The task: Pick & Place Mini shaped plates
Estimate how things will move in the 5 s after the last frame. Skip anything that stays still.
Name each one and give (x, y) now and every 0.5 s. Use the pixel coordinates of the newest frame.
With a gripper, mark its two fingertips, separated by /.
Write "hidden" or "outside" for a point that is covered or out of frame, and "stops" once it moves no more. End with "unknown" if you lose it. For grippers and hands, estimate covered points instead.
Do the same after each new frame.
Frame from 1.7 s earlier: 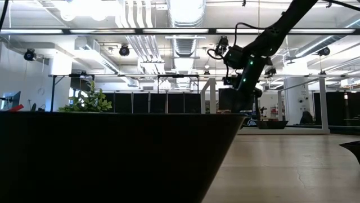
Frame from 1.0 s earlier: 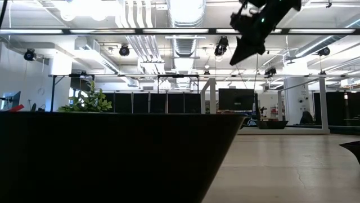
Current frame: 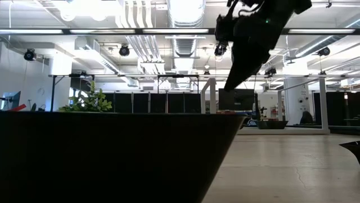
small black mini plate: hidden hidden hidden hidden hidden hidden hidden hidden (231, 105) (244, 105) (257, 116)
robot's right gripper: (226, 92)/(226, 92) (222, 112)/(224, 112) (218, 119)/(222, 120) (216, 125)/(219, 126) (213, 129)/(216, 130) (214, 133)/(217, 133) (215, 133)/(215, 133) (215, 128)/(215, 128) (228, 106)/(228, 106) (254, 91)/(254, 91) (265, 110)/(265, 110)

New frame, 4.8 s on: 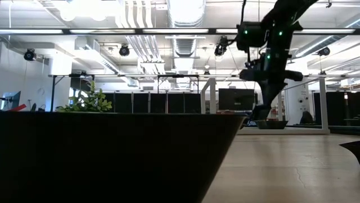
small black mini plate: (259, 114) (255, 118) (251, 122) (251, 123) stops
robot's right gripper: (266, 106)/(266, 106) (264, 112)/(264, 112) (259, 115)/(259, 115) (264, 119)/(264, 119) (265, 120)/(265, 120) (264, 119)/(267, 119) (253, 106)/(255, 106) (252, 73)/(252, 73) (292, 67)/(292, 67) (352, 89)/(352, 89) outside

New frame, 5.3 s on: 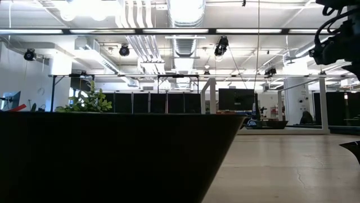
black teardrop mini plate: hidden hidden hidden hidden (359, 127) (344, 108) (292, 78) (260, 85) (241, 95) (234, 108) (230, 114)
robot's right gripper: outside outside outside outside outside (347, 95)/(347, 95) (286, 69)/(286, 69) (255, 79)/(255, 79) (235, 87)/(235, 87) (231, 106)/(231, 106) (229, 108)/(229, 108)

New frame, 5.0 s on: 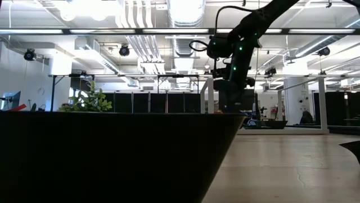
robot's left gripper: outside outside outside outside outside outside outside (131, 65)/(135, 62) (104, 93)/(110, 92) (101, 106)/(108, 107) (102, 120)/(109, 121)
robot's right gripper: (229, 108)/(229, 108) (228, 109)/(229, 109) (227, 109)/(227, 109) (226, 109)/(228, 109) (229, 107)/(230, 106) (228, 74)/(229, 74) (243, 55)/(243, 55) (250, 37)/(250, 37) (254, 32)/(254, 32) stops

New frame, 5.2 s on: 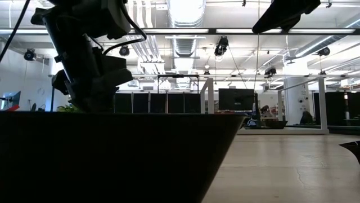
black square mini plate: hidden hidden hidden (189, 46) (197, 43) (212, 41) (220, 39) (220, 38) (222, 38) (224, 39) (227, 40)
robot's left gripper: (104, 124)/(111, 124) (115, 115)/(115, 115) (153, 59)/(153, 59) (171, 40)/(171, 40) (179, 35)/(179, 35) (191, 37)/(191, 37) (198, 34)/(198, 34) (199, 34)/(199, 34) (201, 34)/(201, 34) (202, 33)/(204, 33) (198, 16)/(205, 15)
robot's right gripper: (254, 32)/(254, 32) (254, 32)/(254, 32) (247, 22)/(247, 22) (242, 16)/(242, 17) (231, 12)/(231, 14) (229, 15)/(229, 17) (231, 23)/(231, 25) (231, 28)/(231, 29) stops

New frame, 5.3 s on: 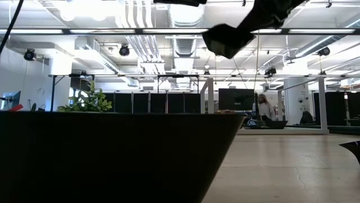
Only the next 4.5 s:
black square mini plate: (228, 41) (247, 48) (262, 74) (272, 94) (268, 104) (267, 109) (268, 111) (271, 123) stops
robot's left gripper: (196, 4)/(203, 2) outside outside outside outside outside outside outside outside (189, 4)/(196, 2)
robot's right gripper: (236, 35)/(236, 35) (256, 43)/(256, 43) (268, 68)/(268, 68) (273, 87)/(273, 87) (269, 96)/(269, 96) (271, 103)/(271, 103) (271, 106)/(271, 106) (270, 105)/(272, 104) (270, 90)/(270, 90) (255, 57)/(255, 57)

